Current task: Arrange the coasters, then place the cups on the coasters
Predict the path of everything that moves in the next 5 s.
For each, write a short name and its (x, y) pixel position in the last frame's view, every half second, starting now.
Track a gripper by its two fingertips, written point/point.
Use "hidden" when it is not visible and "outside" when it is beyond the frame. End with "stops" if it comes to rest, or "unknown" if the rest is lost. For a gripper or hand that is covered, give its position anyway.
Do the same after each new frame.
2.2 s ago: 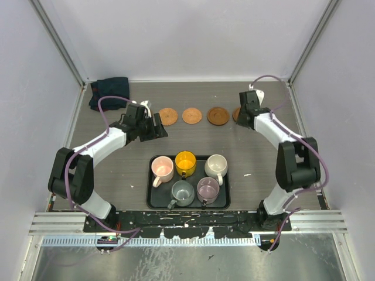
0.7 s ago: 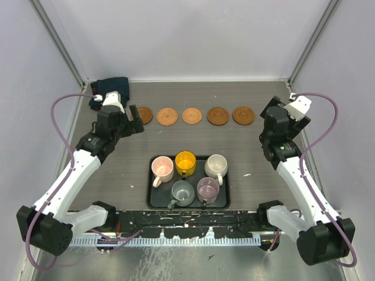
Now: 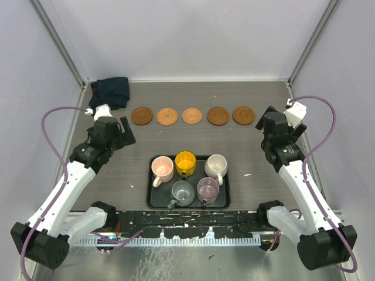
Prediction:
robot's left gripper: (110, 141)/(131, 134) (105, 146)/(126, 137) (106, 150)/(126, 141) (120, 159)/(140, 152) (131, 161)/(149, 157) (141, 169)/(159, 168) (142, 168)/(160, 168) (142, 169)/(161, 170) (141, 168)/(160, 169) stops
robot's right gripper: (268, 121)/(288, 133) (265, 127)/(285, 139) (266, 128)/(285, 140) (253, 137)/(273, 147) (228, 155)/(248, 159) (212, 170)/(232, 169) (211, 175)/(230, 175) (212, 175)/(229, 177) (213, 177)/(228, 179) (213, 177)/(225, 179) (213, 177)/(220, 178)

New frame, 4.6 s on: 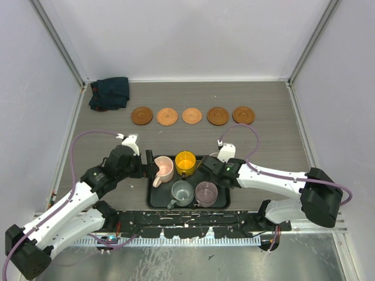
white mug: (217, 164) (217, 164) (217, 163) (218, 163) (219, 160) (227, 148) (238, 126) (248, 105) (246, 107) stops
robot's left gripper: (139, 167)/(158, 168) (139, 167)/(158, 168) (139, 168)/(158, 169) (141, 168)/(159, 169) (140, 165)/(158, 166) (139, 164)/(157, 164) (139, 159)/(159, 159) (136, 155)/(156, 153) (121, 150)/(141, 144) stops
robot's right gripper: (212, 177)/(224, 179) (213, 177)/(220, 178) (212, 178)/(216, 178) (215, 176)/(219, 176) (221, 173)/(225, 173) (229, 157)/(233, 158) (245, 124)/(249, 124) (247, 114)/(251, 115) (245, 116)/(248, 116) (244, 116)/(248, 116) (243, 119)/(247, 119)

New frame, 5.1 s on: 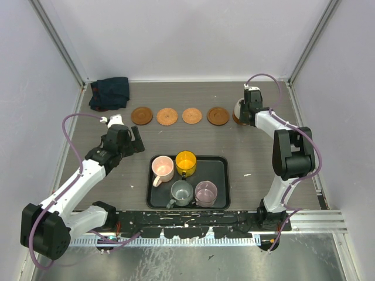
robot's left gripper: (121, 149)/(141, 144) (122, 149)/(141, 143) (121, 148)/(141, 142) (121, 148)/(141, 143) (121, 149)/(141, 143) (122, 150)/(142, 144) (122, 150)/(142, 144) (122, 150)/(142, 144) (126, 150)/(146, 145) (131, 151)/(150, 147) (132, 152)/(151, 148)
robot's right gripper: (243, 119)/(247, 119) (243, 120)/(247, 120) (245, 121)/(249, 122) (246, 121)/(250, 121) (245, 119)/(249, 120) (244, 119)/(248, 119) (241, 124)/(251, 125) (238, 124)/(251, 126) (212, 147)/(226, 146) (202, 167)/(216, 164) (185, 170)/(202, 166)

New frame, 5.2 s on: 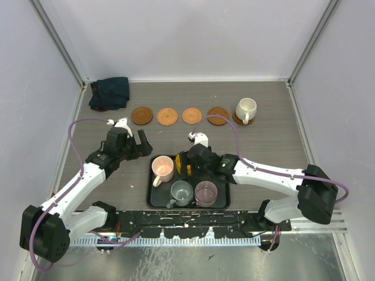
yellow mug: (185, 163) (187, 163) (188, 163) (188, 163) (189, 163) (191, 159) (197, 138) (212, 113) (220, 102) (219, 104) (219, 107)
robot's right gripper: (181, 171)/(199, 167) (182, 173)/(199, 169) (190, 174)/(202, 172) (190, 176)/(199, 174) (193, 177)/(197, 176) (198, 174)/(201, 173) (200, 149)/(203, 148) (217, 114)/(220, 114) (219, 114)/(222, 114) (218, 118)/(221, 118) (218, 118)/(221, 118)

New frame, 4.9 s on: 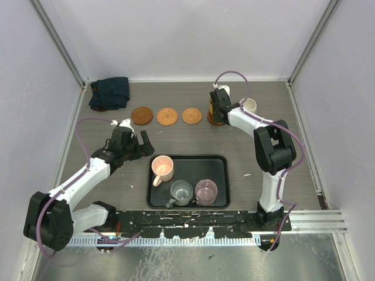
robot's left gripper: (135, 154)/(153, 149) (135, 154)/(153, 149) (135, 154)/(153, 149) (135, 154)/(153, 149) (135, 154)/(153, 149) (135, 153)/(153, 148) (134, 153)/(153, 148) (134, 151)/(152, 147) (139, 167)/(158, 167) (143, 178)/(162, 179) (148, 177)/(165, 179)
robot's right gripper: (218, 118)/(221, 118) (218, 119)/(221, 119) (218, 122)/(221, 122) (217, 122)/(220, 122) (217, 122)/(220, 122) (213, 123)/(221, 123) (214, 126)/(223, 127) (220, 122)/(231, 123) (223, 123)/(238, 125) (225, 125)/(240, 127) (226, 132)/(241, 134)

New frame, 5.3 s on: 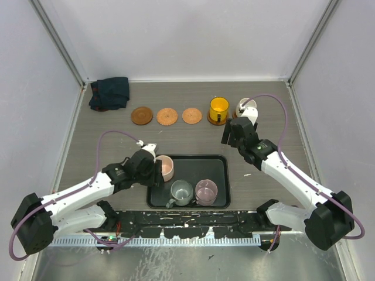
pink mug: (162, 169) (161, 169) (171, 151) (184, 127) (191, 107) (192, 107) (192, 109) stops
robot's left gripper: (154, 179)/(163, 180) (158, 180)/(160, 180) (167, 161)/(169, 162) (179, 137)/(182, 137) (189, 115)/(191, 116) (190, 117)/(193, 117) stops
robot's right gripper: (225, 135)/(240, 137) (222, 137)/(237, 139) (220, 140)/(235, 141) (224, 142)/(240, 143) (228, 140)/(243, 143) (227, 141)/(242, 143) (225, 142)/(240, 144) (224, 143)/(239, 145) stops

